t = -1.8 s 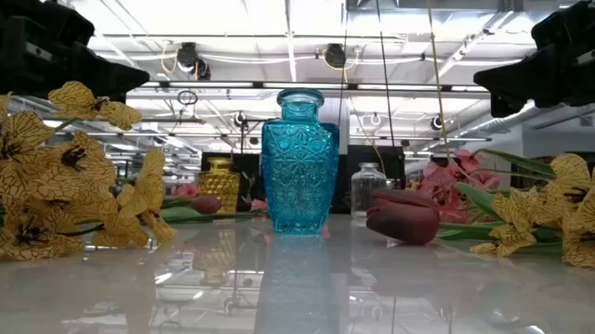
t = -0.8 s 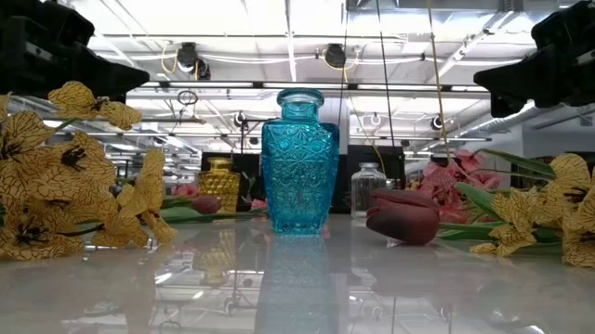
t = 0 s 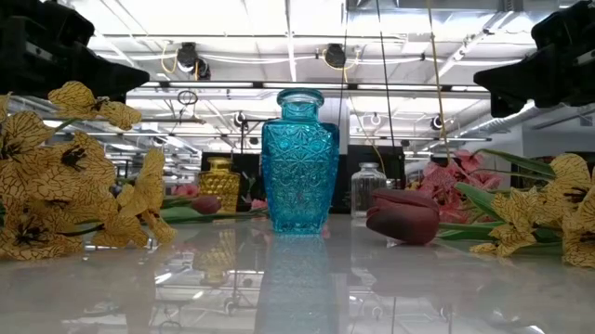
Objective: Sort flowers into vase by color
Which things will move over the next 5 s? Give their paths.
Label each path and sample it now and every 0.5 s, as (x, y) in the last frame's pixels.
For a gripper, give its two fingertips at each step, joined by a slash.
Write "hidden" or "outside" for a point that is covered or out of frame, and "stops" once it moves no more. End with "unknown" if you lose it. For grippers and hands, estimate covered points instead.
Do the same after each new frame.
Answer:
robot's left gripper: (146, 81)/(145, 81) (146, 81)/(145, 81) (146, 81)/(145, 81) (146, 81)/(145, 81) (146, 81)/(145, 81) (148, 76)/(148, 76) outside outside outside outside (212, 8)/(212, 7)
robot's right gripper: (474, 80)/(474, 80) (474, 80)/(474, 80) (474, 80)/(474, 80) (474, 80)/(474, 80) (474, 80)/(474, 80) (474, 80)/(474, 80) (474, 80)/(474, 80) (474, 79)/(474, 79) (472, 80)/(472, 80) outside (432, 1)/(432, 1)

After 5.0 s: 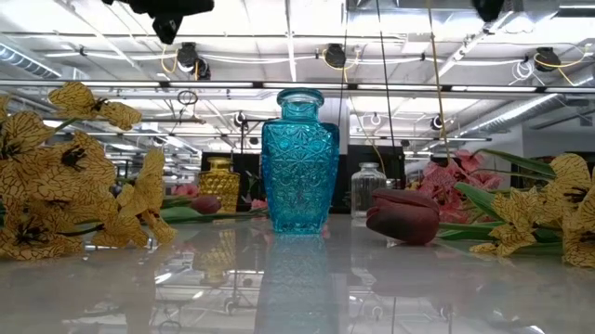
pink blossom sprig: (167, 199) (167, 199) (167, 199) (167, 199) (167, 199) (167, 199) (167, 199) (167, 199) (167, 184) (174, 95) (171, 25)
robot's left gripper: (212, 8)/(212, 7) (170, 81)/(170, 80) (171, 100)/(171, 99) (155, 138)/(164, 136) (139, 165)/(154, 171) (143, 191)/(158, 197) (136, 203)/(152, 208) (137, 212)/(149, 214) (146, 196)/(147, 197) (166, 99)/(167, 99) outside
robot's right gripper: (432, 1)/(432, 1) (407, 64)/(407, 64) (405, 61)/(405, 61) (405, 61)/(405, 61) (405, 61)/(405, 61) (406, 62)/(406, 62) (406, 62)/(406, 62) (406, 62)/(406, 62) (406, 62)/(406, 62) (398, 51)/(398, 51) (369, 25)/(369, 25)

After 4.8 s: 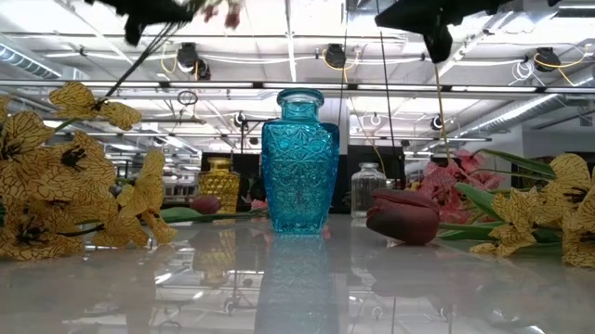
pink blossom sprig: (178, 30) (191, 22) (237, 23) (264, 30) (274, 32) (274, 32) (282, 32) (307, 32) (342, 32) (369, 36) (370, 51)
robot's left gripper: (194, 22)/(195, 21) outside outside outside outside outside outside outside (243, 4)/outside (244, 8)/outside (244, 11)/outside
robot's right gripper: (374, 23)/(374, 23) (366, 14)/(366, 14) outside outside outside outside outside outside outside outside (364, 34)/(364, 35)

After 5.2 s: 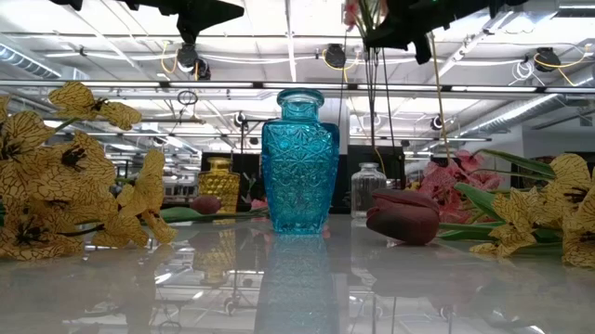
pink blossom sprig: (370, 58) (366, 65) (363, 74) (364, 91) (364, 111) (368, 122) stops
robot's left gripper: (244, 11)/outside (244, 11)/outside (244, 11)/outside (244, 12)/outside (243, 14)/outside (241, 23)/outside (241, 25)/outside (240, 85)/(238, 64) (241, 160)/(252, 157) (236, 205)/(251, 211) (240, 215)/(248, 219)
robot's right gripper: (365, 43)/(366, 44) (360, 51)/(361, 52) (357, 60)/(358, 61) (353, 76)/(357, 79) (353, 85)/(366, 95) (379, 75)/(398, 90) (405, 57)/(423, 77) outside/(412, 33) outside/(412, 17) stops

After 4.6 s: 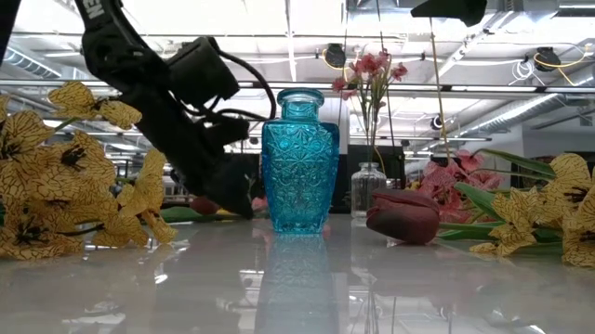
pink blossom sprig: (249, 208) (253, 210) (265, 173) (274, 85) (291, 46) (307, 7) hidden (246, 3) (246, 22) (259, 31) (271, 39)
dark red tulip with green leaves: (167, 212) (167, 212) (173, 174) (165, 113) (163, 81) (160, 48) (163, 46) (169, 56) (191, 172) (195, 193) (200, 213)
yellow veined orchid spray: (80, 178) (79, 178) (72, 173) (59, 174) (57, 179) (54, 184) stops
robot's left gripper: (234, 209)/(249, 217) (244, 215)/(249, 217) (261, 166)/(261, 166) (258, 87)/(258, 87) (254, 21)/(255, 21) outside outside outside outside (260, 4)/outside outside
robot's right gripper: outside/(412, 14) outside/(411, 13) outside/(411, 13) outside/(403, 22) outside/(361, 3) outside outside/(290, 0) outside outside outside outside

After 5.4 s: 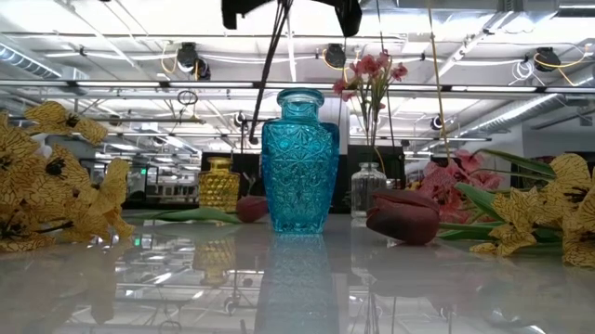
pink blossom sprig: (273, 43) (284, 44) (286, 43) (303, 31) (322, 38) (336, 51) (334, 61) (334, 64) (334, 67) (336, 80) (338, 91)
robot's left gripper: outside outside outside outside outside (328, 15)/(328, 14) (330, 34)/(331, 33) (331, 38)/(331, 37) (330, 39)/(332, 36) (333, 57)/(339, 51) (327, 90)/(344, 77)
robot's right gripper: outside (290, 6)/(290, 8) (295, 9)/(298, 17) (383, 12)/(389, 31) (418, 20)/(426, 31) stops

